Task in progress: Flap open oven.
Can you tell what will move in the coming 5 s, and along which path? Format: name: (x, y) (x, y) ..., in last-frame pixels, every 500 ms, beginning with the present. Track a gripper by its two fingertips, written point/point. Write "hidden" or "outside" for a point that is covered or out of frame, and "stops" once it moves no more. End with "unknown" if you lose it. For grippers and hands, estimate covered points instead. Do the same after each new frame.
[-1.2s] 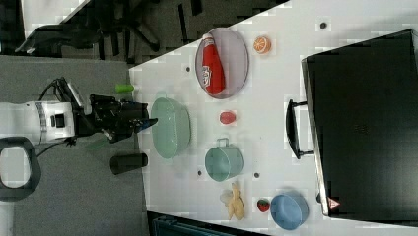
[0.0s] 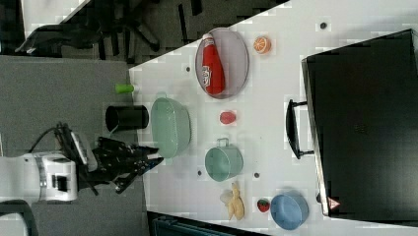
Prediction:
oven door with black handle: (312, 128) (312, 128) (312, 128) (312, 128) (312, 128) (311, 128) (307, 128) (302, 128) (298, 127) stops
black robot gripper: (163, 158)/(159, 150) (187, 154)/(182, 148) (222, 151)/(219, 145) (277, 151)/(278, 141) (297, 145)/(300, 137) (305, 138)/(310, 134) (299, 134)/(303, 132) (292, 132)/(295, 130) (284, 131)/(283, 130) (282, 131)/(279, 130) (265, 128)/(261, 126)

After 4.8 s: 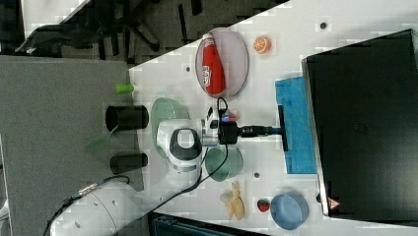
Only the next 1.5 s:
black robot gripper: (285, 131)/(281, 130) (235, 123)/(231, 120) (188, 124)/(185, 119) (153, 136)/(149, 132)

